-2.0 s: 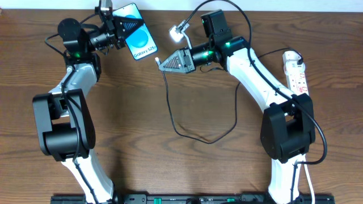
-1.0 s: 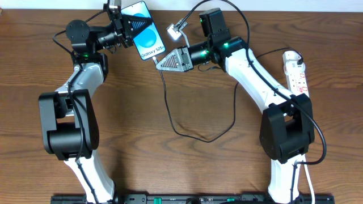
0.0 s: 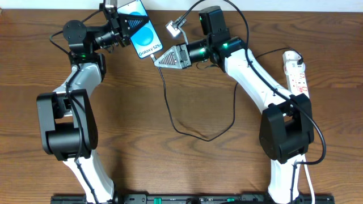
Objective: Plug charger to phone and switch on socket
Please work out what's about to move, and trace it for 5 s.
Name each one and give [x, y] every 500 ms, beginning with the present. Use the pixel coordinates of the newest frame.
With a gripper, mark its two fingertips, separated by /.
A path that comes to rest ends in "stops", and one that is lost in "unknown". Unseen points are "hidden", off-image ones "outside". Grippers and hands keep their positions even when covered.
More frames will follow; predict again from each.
robot's left gripper: [148, 19]/[148, 18] [148, 20]/[147, 19] [140, 18]/[140, 18] [140, 16]/[140, 16] [140, 17]/[140, 16] [143, 17]/[143, 17] [144, 18]/[144, 17] [144, 18]/[144, 18] [144, 18]/[144, 18] [143, 17]/[143, 16] [146, 18]/[146, 18]

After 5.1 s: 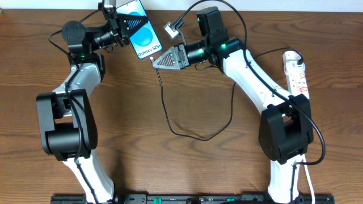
blue Galaxy smartphone: [140, 29] [140, 29] [141, 29] [142, 29] [143, 29] [142, 28] [143, 29] [143, 29] [135, 29] [126, 29] [125, 29]
black charging cable: [232, 101] [232, 101] [232, 101] [232, 101] [232, 101] [231, 100] [231, 100] [231, 100] [235, 106] [235, 114] [235, 117]
robot's left gripper: [146, 18]/[146, 18] [146, 18]/[146, 18] [146, 18]/[146, 18] [149, 18]/[149, 18] [150, 18]/[150, 18] [150, 17]/[150, 17] [151, 19]/[150, 18] [151, 19]/[151, 19] [147, 20]/[147, 20] [131, 19]/[131, 18] [131, 19]/[131, 18]
robot's right gripper: [154, 65]/[154, 65] [159, 62]/[159, 62] [158, 63]/[158, 63] [157, 64]/[157, 64] [157, 64]/[157, 64] [156, 61]/[156, 61] [156, 60]/[156, 60] [158, 59]/[158, 59] [164, 72]/[164, 72] [164, 90]/[164, 90] [163, 93]/[173, 92]

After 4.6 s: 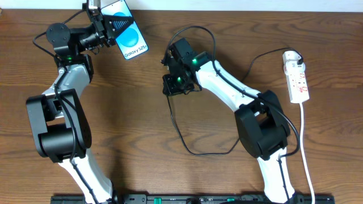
blue Galaxy smartphone: [125, 29] [125, 29] [125, 29] [125, 31] [125, 31] [127, 30] [130, 27] [129, 25] [130, 26] [134, 27] [134, 27]
black charging cable: [235, 116] [235, 117] [235, 118] [235, 118] [238, 114] [238, 107] [233, 103] stops
robot's left gripper: [131, 19]/[131, 18] [131, 19]/[131, 18] [131, 19]/[131, 19] [132, 20]/[132, 20] [132, 21]/[132, 20] [131, 17]/[131, 17] [136, 16]/[136, 15] [135, 14]/[135, 13] [136, 14]/[136, 14] [141, 15]/[141, 15] [141, 15]/[141, 15]
robot's right gripper: [165, 92]/[166, 92] [164, 94]/[173, 93] [166, 102]/[173, 102] [167, 104]/[170, 104] [163, 100]/[163, 100] [154, 75]/[154, 75] [150, 74]/[150, 74] [149, 71]/[149, 71] [152, 66]/[152, 66] stops

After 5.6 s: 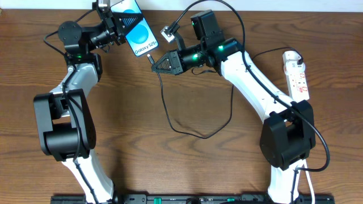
blue Galaxy smartphone: [134, 27] [134, 27] [134, 27] [135, 27] [136, 29] [144, 46] [159, 75] [162, 83] [165, 87] [164, 87] [162, 86]
black charging cable: [232, 101] [232, 101] [232, 100] [231, 100] [231, 100] [233, 104] [240, 114] [242, 117] stops
robot's left gripper: [141, 15]/[141, 15] [141, 15]/[141, 15] [141, 16]/[141, 15] [141, 14]/[140, 14] [145, 19]/[145, 18] [149, 36]/[149, 35] [164, 71]/[164, 71] [166, 80]/[166, 80] [170, 84]/[175, 82] [161, 82]/[175, 76] [145, 79]/[161, 71]
robot's right gripper: [153, 69]/[153, 69] [153, 67]/[153, 67] [153, 66]/[153, 66] [151, 62]/[151, 62] [153, 66]/[156, 65] [180, 60]/[189, 61] [190, 64]/[200, 64] [188, 66]/[200, 66] [187, 68]/[199, 68] [188, 70]/[201, 70] [190, 71]/[204, 70]

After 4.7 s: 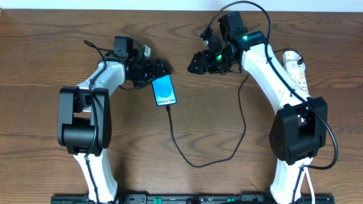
robot's left gripper: [154, 81]/[170, 73] [135, 79]/[151, 69] [113, 61]/[129, 49] [123, 48]/[119, 23] [97, 73]/[107, 51] [93, 75]/[104, 54] stops
robot's right gripper: [189, 70]/[203, 70] [192, 72]/[206, 71] [229, 57]/[241, 58] [248, 52]/[262, 55] [251, 53]/[265, 55] [256, 55]/[265, 57] [313, 58]/[313, 58] [327, 66]/[327, 66] [315, 73]/[315, 73] [311, 70]/[311, 70] [304, 73]/[304, 73]

